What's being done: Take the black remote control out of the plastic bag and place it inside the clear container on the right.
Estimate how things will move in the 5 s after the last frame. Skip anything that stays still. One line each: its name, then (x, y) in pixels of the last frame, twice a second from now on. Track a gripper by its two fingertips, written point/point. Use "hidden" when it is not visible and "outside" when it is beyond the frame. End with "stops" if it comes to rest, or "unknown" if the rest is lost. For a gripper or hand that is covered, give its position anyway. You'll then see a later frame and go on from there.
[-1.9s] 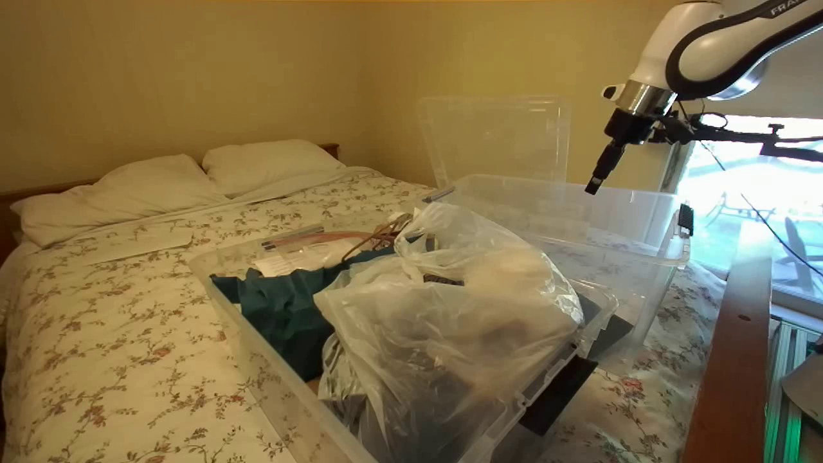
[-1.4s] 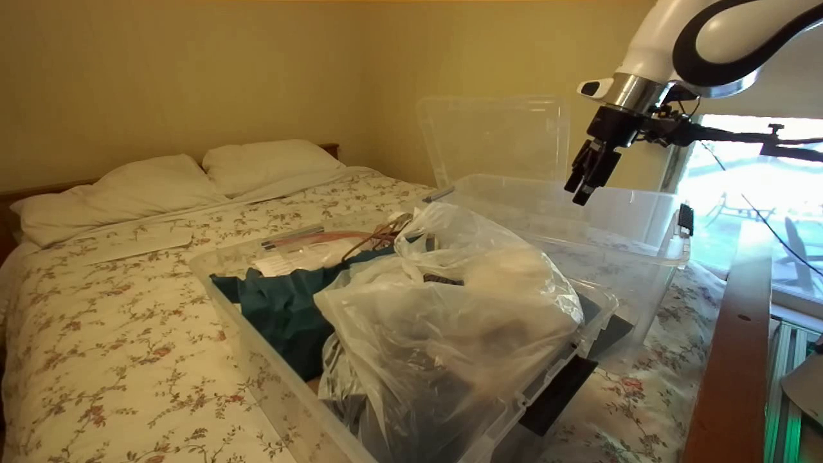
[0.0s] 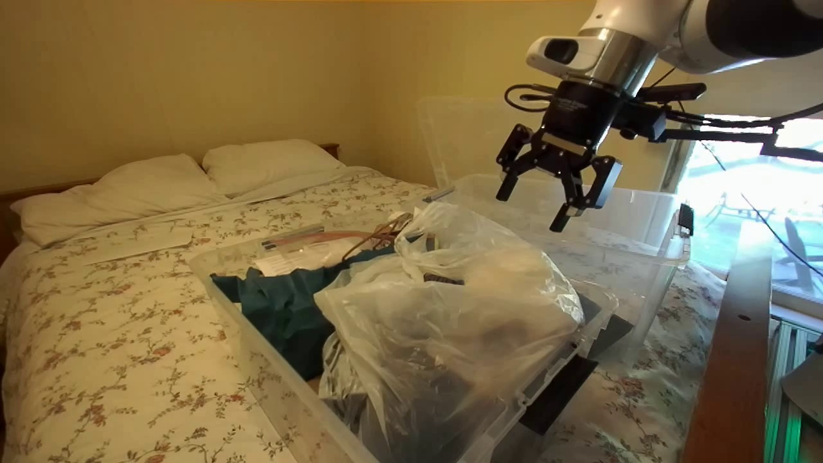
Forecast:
black remote control: (438, 284) (438, 284) (438, 284) (438, 284) (438, 284) (438, 284) (438, 287) (431, 278) (422, 230) (429, 127) (422, 83)
translucent plastic bag: (445, 334) (445, 334) (445, 334) (445, 334) (445, 334) (445, 334) (446, 337) (447, 336) (450, 327) (454, 314) (452, 309)
gold ribbon: hidden hidden hidden hidden hidden hidden hidden hidden (451, 252) (452, 195) (454, 176)
gripper: (503, 200)/(551, 229) (455, 220)/(519, 253) (405, 267)/(452, 286) (399, 248)/(432, 262) (414, 248)/(445, 262) (430, 274)/(461, 286) (428, 290)/(464, 303) (418, 294)/(443, 304) (415, 231)/(440, 243) (434, 124)/(456, 140) (434, 92)/(449, 111)

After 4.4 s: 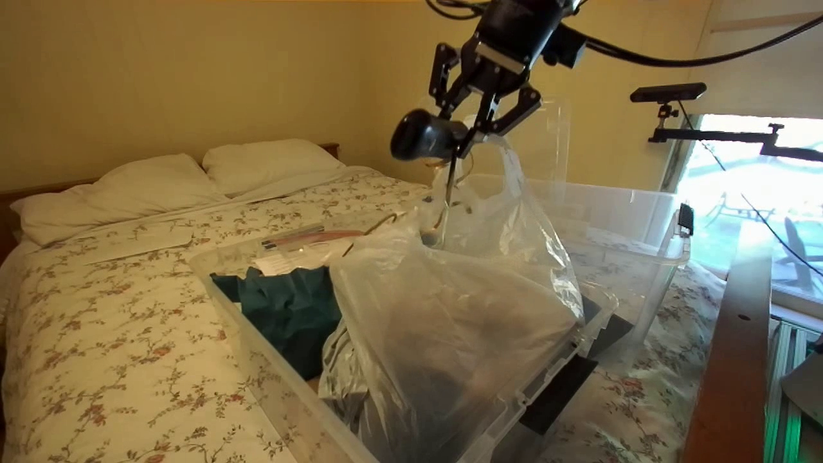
black remote control: (431, 136) (423, 90) (421, 56) (391, 53) (356, 59) (374, 26) (408, 5) hidden hidden hidden (491, 177)
gold ribbon: (451, 199) (454, 179) (453, 165) (436, 175) (410, 188) (406, 162) (417, 125) (427, 110) (437, 148) (448, 185) (458, 214)
thin blue stick: hidden (484, 108) (476, 96) (455, 124) (430, 157) (431, 120) (456, 62) (478, 18) hidden hidden hidden
gripper: (433, 140)/(456, 156) (433, 100)/(450, 118) (451, 55)/(462, 74) (410, 81)/(416, 100) (372, 124)/(381, 151) (379, 36)/(380, 59) (427, 8)/(421, 29) outside (467, 18)/(460, 44) (490, 106)/(489, 129) (514, 170)/(518, 189)

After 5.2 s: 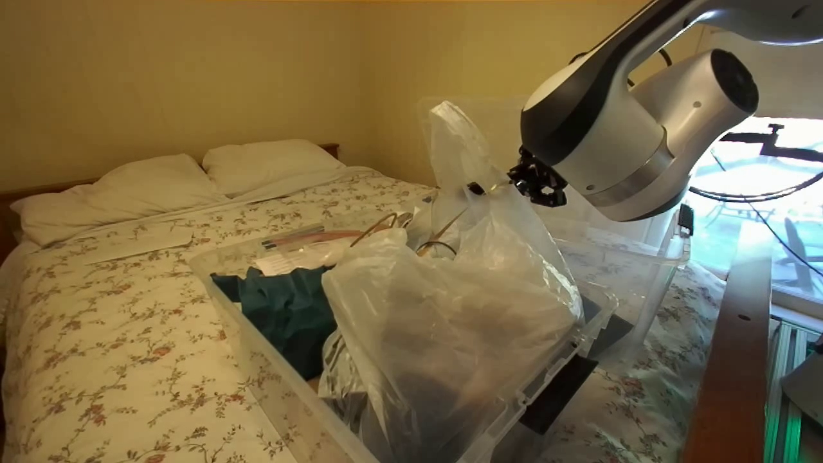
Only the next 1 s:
black remote control: (494, 181) (518, 205) (545, 230)
translucent plastic bag: (449, 311) (447, 322) (447, 331)
gold ribbon: (460, 216) (470, 235) (478, 244)
gripper: (514, 172)/(518, 190) (537, 197)/(541, 214) (549, 226)/(553, 241)

